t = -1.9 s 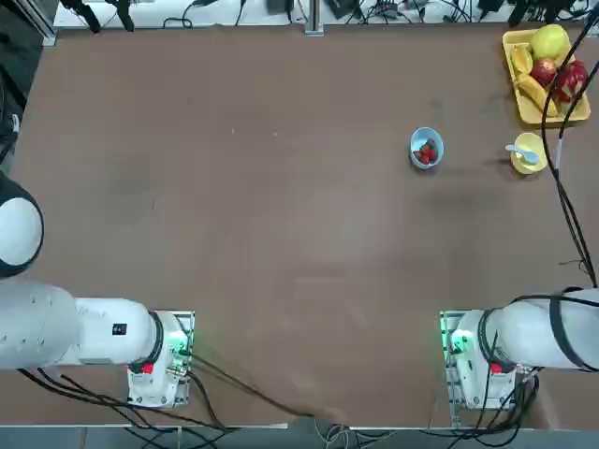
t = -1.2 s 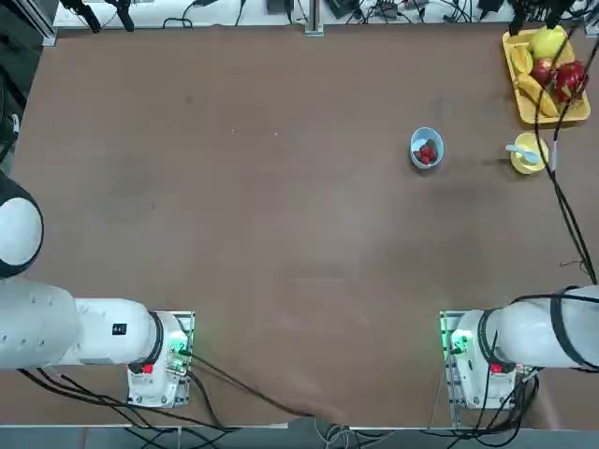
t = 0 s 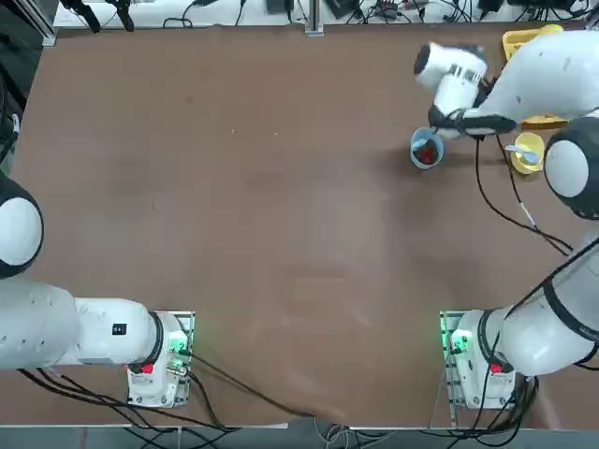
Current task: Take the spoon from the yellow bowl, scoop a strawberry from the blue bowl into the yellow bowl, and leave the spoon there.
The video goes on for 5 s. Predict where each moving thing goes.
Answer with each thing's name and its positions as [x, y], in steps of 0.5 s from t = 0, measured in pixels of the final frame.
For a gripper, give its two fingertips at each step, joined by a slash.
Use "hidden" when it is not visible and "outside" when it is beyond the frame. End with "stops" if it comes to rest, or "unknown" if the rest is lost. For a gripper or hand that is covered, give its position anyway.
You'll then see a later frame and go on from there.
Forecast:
right gripper: [496, 125]/[522, 106] [496, 145]/[518, 121] [502, 157]/[519, 131] [505, 160]/[520, 134] [506, 159]/[518, 138] [509, 152]/[514, 144] [510, 151]/[513, 146] [510, 151]/[513, 146] [510, 149]/[513, 144] [510, 148]/[513, 143] [511, 137]/[515, 133]

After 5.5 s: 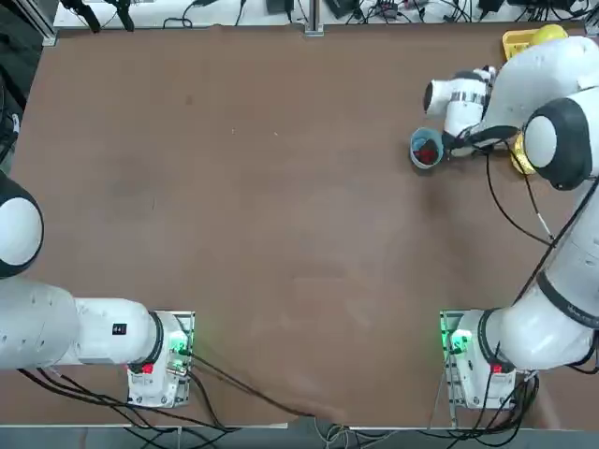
light blue spoon: hidden hidden hidden [424, 123] [420, 126] [420, 131] [419, 135] stops
right gripper: [513, 126]/[517, 123] [502, 108]/[507, 105] [473, 104]/[478, 102] [439, 109]/[444, 108] [425, 114]/[430, 114] [423, 120]/[428, 120] [422, 123]/[427, 124] stops

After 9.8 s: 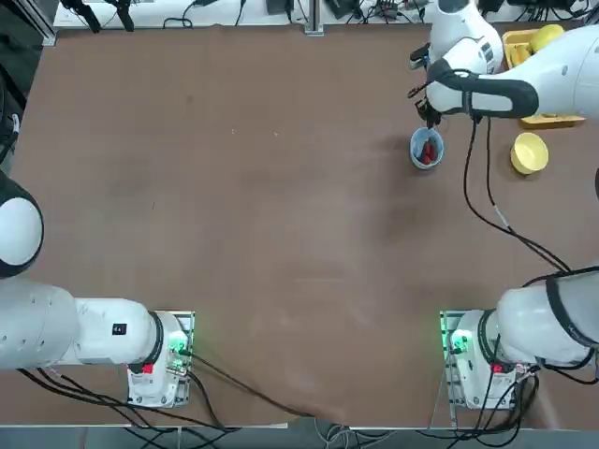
right gripper: [428, 128]/[432, 129] [428, 129]/[432, 130] [427, 130]/[431, 131] [423, 131]/[428, 132] [421, 132]/[426, 132] [417, 133]/[422, 133] [415, 135]/[420, 134] [414, 138]/[419, 136] [413, 140]/[418, 137] [413, 143]/[417, 140] [412, 147]/[416, 143]

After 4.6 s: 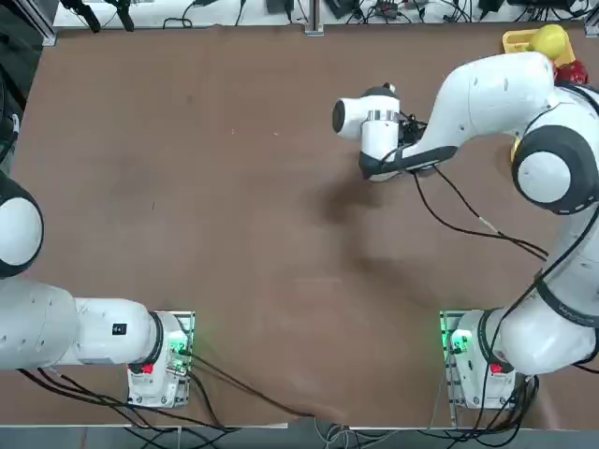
right gripper: [413, 144]/[416, 141] [412, 148]/[416, 144] [412, 150]/[415, 146] [412, 153]/[415, 148] [412, 155]/[414, 150] [412, 156]/[413, 152] [412, 158]/[413, 153] [412, 158]/[412, 153] [412, 157]/[412, 152] [412, 153]/[412, 149] [412, 147]/[412, 142]

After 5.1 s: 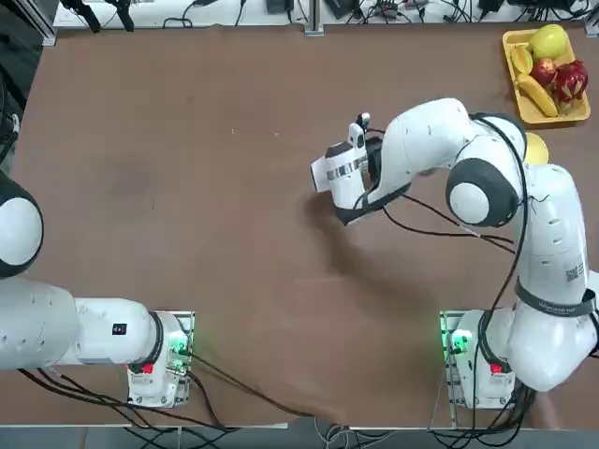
red strawberry: hidden hidden hidden hidden hidden hidden [540, 147] [536, 149] [531, 151] [532, 155] [535, 159]
right gripper: [412, 143]/[412, 138] [426, 123]/[426, 118] [453, 107]/[454, 102] [491, 105]/[492, 100] [514, 116]/[516, 111] [517, 130]/[519, 126] [518, 141]/[520, 138] [515, 143]/[517, 140] [514, 140]/[517, 136] [518, 134]/[521, 130] [522, 129]/[526, 125]

